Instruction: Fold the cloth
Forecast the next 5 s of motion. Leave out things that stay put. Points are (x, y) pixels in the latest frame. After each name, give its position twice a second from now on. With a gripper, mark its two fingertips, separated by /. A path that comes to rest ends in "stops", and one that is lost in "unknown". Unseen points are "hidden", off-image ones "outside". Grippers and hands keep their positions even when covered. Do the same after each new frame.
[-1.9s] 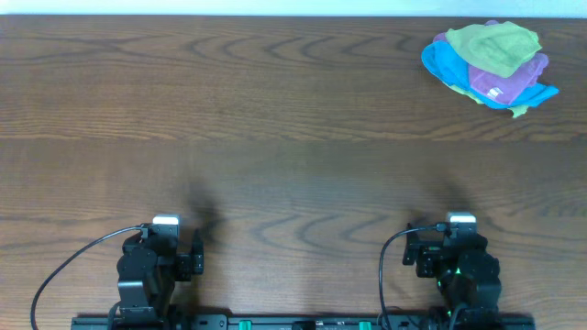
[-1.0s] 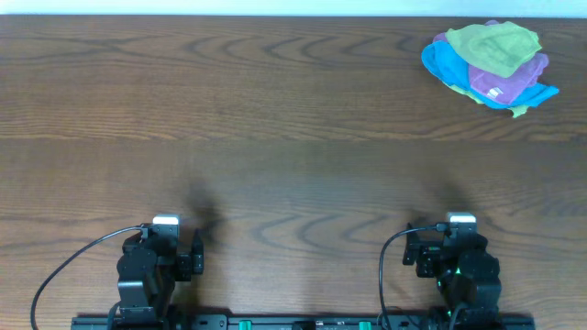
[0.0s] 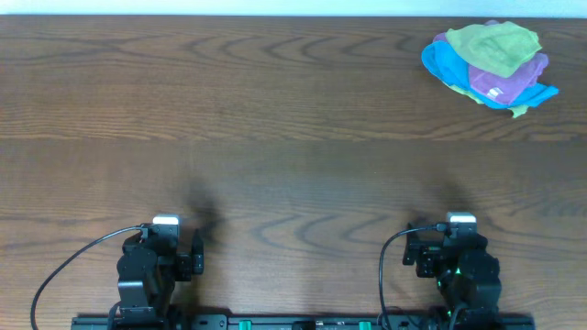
robot's right gripper: (409, 226)/(457, 226) (412, 218)/(460, 219) (444, 155)/(496, 167) (477, 90)/(527, 108) (492, 67)/(540, 87) (490, 40)/(535, 59) (510, 32)/(550, 52) (522, 47)/(558, 68) (517, 44)/(548, 64) (523, 45)/(528, 49) (525, 41)/(525, 41)

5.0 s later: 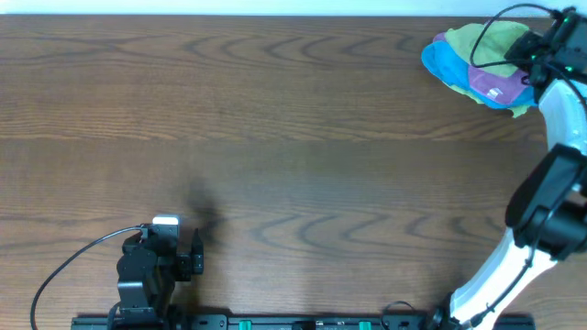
green cloth: (494, 46) (500, 40) (428, 120) (356, 200) (288, 160) (299, 142) stops
robot's left gripper: (152, 229)/(197, 232) (152, 229)/(197, 232) (152, 229)/(197, 232) (152, 229)/(197, 232) (152, 229)/(197, 232) (152, 229)/(197, 232) (152, 229)/(197, 232) (158, 225)/(202, 228) (179, 203)/(214, 197) (214, 184)/(236, 159) (255, 198)/(274, 170)
robot's right gripper: (525, 41)/(525, 41) (526, 21)/(526, 21) (447, 79)/(447, 79) (339, 142)/(339, 142) (354, 70)/(377, 67) (384, 94)/(434, 95) (349, 133)/(390, 127) (327, 152)/(364, 142) (328, 156)/(363, 147) (344, 141)/(377, 140) (350, 138)/(382, 138)

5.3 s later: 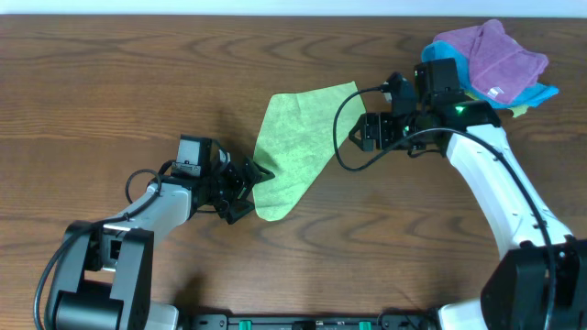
green cloth: (299, 142) (302, 141) (303, 140) (306, 126) (275, 104) (265, 98) (265, 98) (265, 98) (267, 98) (268, 103) (273, 102)
robot's left gripper: (255, 205)/(274, 176) (268, 206)/(287, 181) (278, 193)/(278, 193) (272, 144)/(272, 144) (217, 82)/(217, 81) (214, 83)/(214, 83) (214, 83)/(214, 83) (214, 84)/(214, 83) (216, 84)/(216, 84) (214, 84)/(214, 84) (221, 87)/(221, 87)
robot's right gripper: (351, 134)/(384, 135) (351, 133)/(384, 133) (351, 132)/(383, 133) (353, 134)/(384, 136) (343, 142)/(374, 142) (286, 138)/(312, 138) (259, 135)/(284, 141) (255, 128)/(279, 138) (247, 119)/(264, 128) (274, 136)/(274, 136) (323, 108)/(323, 108)

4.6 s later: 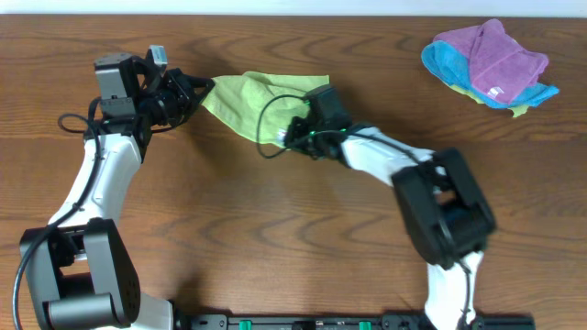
green cloth: (268, 105) (274, 102) (288, 108) (291, 92) (294, 76) (297, 71) (299, 74) (301, 77) (300, 64) (303, 89) (317, 144)
robot's left gripper: (212, 84)/(212, 83) (221, 87)/(222, 86) (222, 77)/(222, 77) (230, 55)/(231, 55) (231, 20)/(231, 19) (242, 88)/(242, 88) (237, 47)/(238, 47) (242, 62)/(242, 61) (233, 21)/(233, 21) (244, 76)/(244, 76) (247, 141)/(247, 141)
robot's right gripper: (288, 137)/(288, 137) (330, 105)/(330, 105) (353, 74)/(353, 74) (357, 46)/(357, 46) (361, 38)/(361, 38) (365, 88)/(365, 88) (362, 43)/(362, 43) (369, 66)/(369, 66) (369, 26)/(369, 26) (374, 89)/(374, 89) (390, 146)/(390, 146)

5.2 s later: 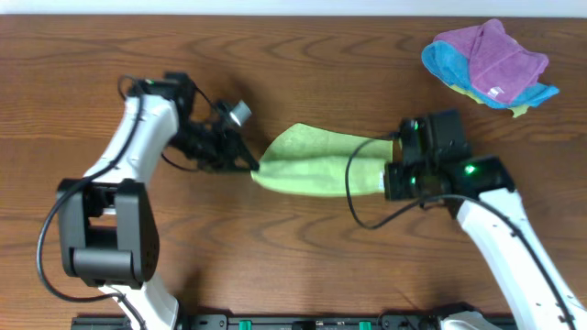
green cloth: (323, 163) (327, 188) (326, 189) (327, 170) (328, 164) (330, 161) stops
robot's left gripper: (259, 174)/(260, 174) (261, 232)/(262, 232) (263, 236)/(263, 236) (272, 192)/(272, 192) (275, 154)/(275, 153) (271, 143)/(271, 143) (273, 144)/(274, 143) (269, 142)/(270, 142) (252, 132)/(268, 125) (263, 124)/(264, 123) (283, 144)/(284, 143)
robot's right gripper: (389, 184)/(389, 184) (390, 225)/(390, 225) (389, 224)/(389, 224) (388, 191)/(388, 191) (388, 167)/(388, 167) (395, 154)/(395, 154) (391, 147)/(391, 147) (382, 147)/(395, 152) (376, 149)/(400, 157) (381, 156)/(416, 178) (375, 165)/(403, 190)

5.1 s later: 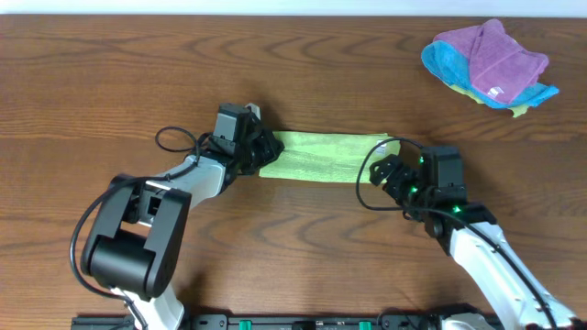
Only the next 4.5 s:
green cloth: (329, 157) (329, 158) (329, 157) (328, 155) (321, 152) (322, 150) (321, 151) (311, 157) (301, 165) (299, 165)
robot's left gripper: (283, 146)/(283, 146) (282, 151)/(282, 151) (281, 151)/(282, 151) (282, 151)/(282, 151) (282, 152)/(282, 151) (272, 147)/(272, 147) (269, 147)/(269, 146) (269, 141)/(269, 140) (257, 141)/(258, 141) (242, 135)/(243, 135)
robot's right gripper: (372, 166)/(400, 191) (367, 166)/(392, 193) (367, 149)/(382, 166) (374, 153)/(374, 153) (357, 140)/(357, 140) (363, 136)/(363, 136) (359, 131)/(359, 131) (335, 136)/(335, 136) (308, 140)/(308, 140) (288, 157)/(288, 157)

